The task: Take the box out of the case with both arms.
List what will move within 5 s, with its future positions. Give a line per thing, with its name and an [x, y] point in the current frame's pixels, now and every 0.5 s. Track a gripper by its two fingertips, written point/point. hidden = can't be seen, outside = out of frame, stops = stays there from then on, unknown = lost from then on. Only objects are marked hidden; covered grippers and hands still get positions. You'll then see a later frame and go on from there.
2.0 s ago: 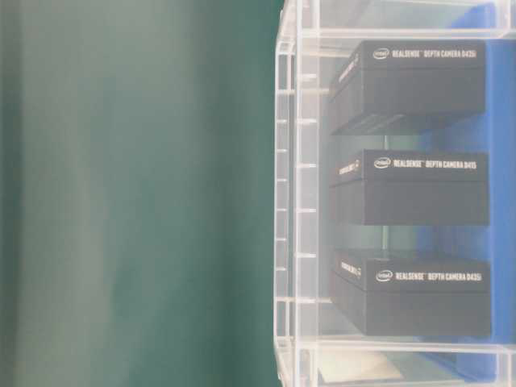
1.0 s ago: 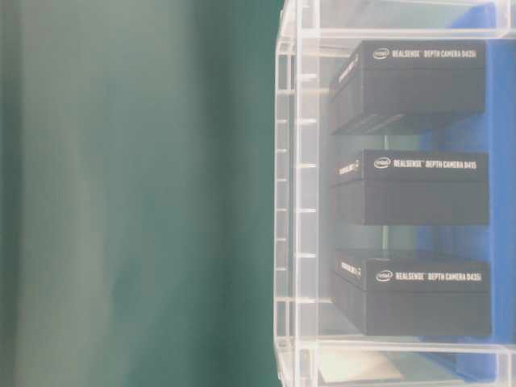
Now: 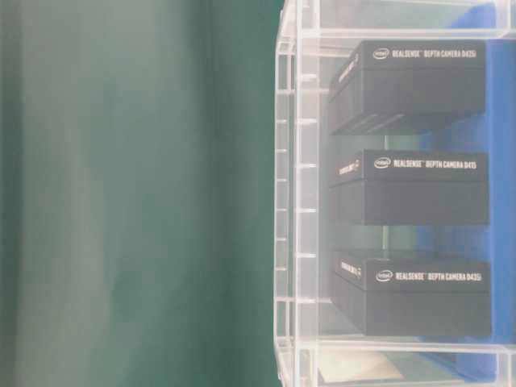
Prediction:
left gripper: outside outside outside outside outside outside outside outside outside [172, 376]/[170, 383] [193, 325]/[192, 362]
right gripper: outside outside outside outside outside outside outside outside outside [223, 45]/[229, 7] [227, 89]/[234, 37]

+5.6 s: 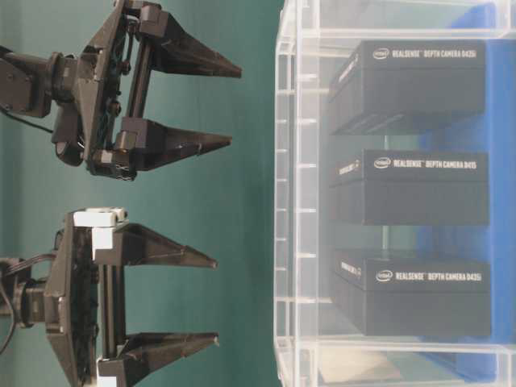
left gripper: [217, 264]/[218, 338] [229, 254]/[230, 327] [231, 248]/[233, 319] [231, 246]/[233, 318] [231, 245]/[233, 317] [231, 245]/[233, 316] [238, 245]/[241, 316] [269, 246]/[274, 317] [322, 248]/[326, 320] [352, 248]/[360, 321] [355, 245]/[366, 319]
right gripper: [232, 140]/[241, 73] [232, 140]/[242, 73] [232, 140]/[242, 73] [232, 138]/[242, 71] [233, 138]/[242, 71] [236, 139]/[245, 71] [246, 139]/[254, 70] [274, 136]/[279, 66] [322, 133]/[327, 63] [348, 135]/[355, 67] [356, 143]/[365, 76]

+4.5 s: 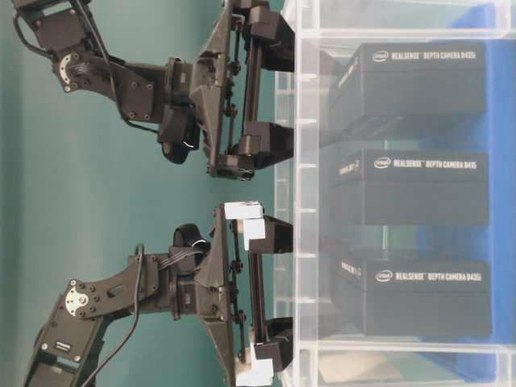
black RealSense D435i box: [408, 91] [408, 97] [408, 90] [407, 91] [374, 92] [311, 96] [242, 102] [173, 108] [155, 108] [150, 108] [150, 108]
black RealSense D435i box: [411, 292] [411, 290] [412, 294] [411, 295] [389, 297] [329, 293] [256, 284] [183, 276] [160, 276] [155, 276] [155, 276]
left gripper: [352, 248]/[360, 321] [355, 245]/[366, 319] [358, 255]/[366, 318] [356, 256]/[363, 320] [332, 257]/[336, 321] [276, 252]/[280, 317] [209, 246]/[213, 311] [142, 239]/[147, 306] [121, 241]/[126, 307] [115, 240]/[120, 307] [115, 240]/[121, 307]
right gripper: [348, 135]/[355, 67] [356, 143]/[365, 76] [360, 131]/[366, 69] [359, 133]/[365, 70] [332, 135]/[336, 73] [272, 139]/[276, 77] [202, 143]/[207, 81] [132, 147]/[138, 85] [116, 147]/[121, 85] [112, 149]/[116, 85] [112, 149]/[117, 85]

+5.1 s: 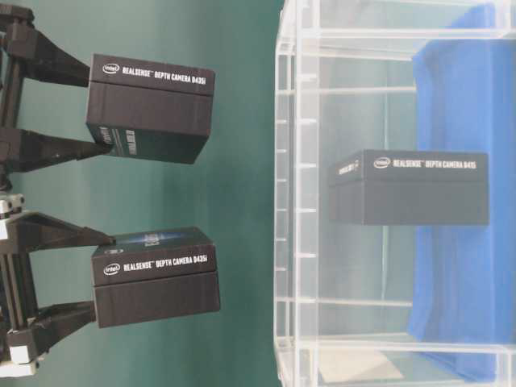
black RealSense D435i box: [150, 108] [150, 108] [150, 108] [150, 102] [142, 75] [107, 39] [83, 25] [60, 11] [40, 0] stops
black RealSense D435i box: [156, 276] [156, 276] [156, 275] [156, 274] [149, 275] [122, 281] [122, 312] [121, 342] [121, 367] [119, 370] [119, 376]
left gripper: [115, 240]/[121, 307] [115, 240]/[121, 307] [115, 240]/[121, 306] [115, 239]/[120, 305] [107, 236]/[109, 307] [77, 231]/[69, 319] [69, 253]/[58, 343] [60, 274]/[48, 367] [53, 292]/[38, 385] [51, 294]/[37, 385] [50, 297]/[37, 385]
right gripper: [112, 148]/[117, 85] [112, 148]/[117, 85] [112, 148]/[117, 85] [112, 144]/[116, 80] [106, 122]/[101, 52] [70, 93]/[57, 15] [45, 70]/[37, 10] [20, 47]/[17, 4] [0, 28]/[0, 0] [0, 24]/[0, 0] [0, 20]/[0, 0]

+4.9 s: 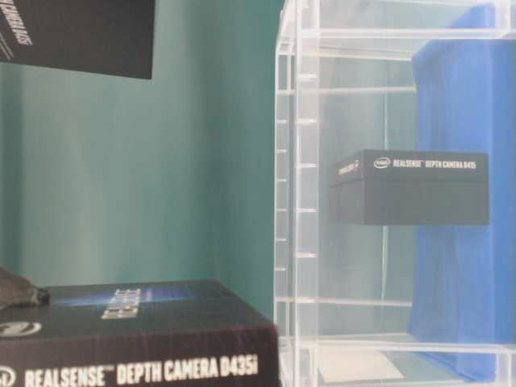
black RealSense D435i box: [39, 0] [44, 0] [172, 0] [367, 0] [500, 0] [514, 0] stops
black RealSense D435i box: [118, 376] [127, 381] [265, 384] [418, 385] [514, 385] [514, 379] [514, 385] stops
left gripper: [49, 297]/[36, 385] [56, 299]/[42, 385] [159, 300]/[151, 385] [322, 337]/[313, 385] [514, 322]/[514, 385] [514, 316]/[514, 385] [514, 321]/[514, 385] [514, 324]/[514, 385] [514, 316]/[514, 385] [264, 313]/[258, 385] [85, 322]/[75, 385]
right gripper: [0, 20]/[0, 0] [0, 20]/[0, 0] [102, 23]/[102, 0] [289, 25]/[291, 0] [456, 14]/[460, 0] [486, 13]/[489, 0] [496, 23]/[500, 0] [495, 23]/[500, 0] [463, 49]/[474, 0] [276, 52]/[282, 0] [96, 52]/[98, 0]

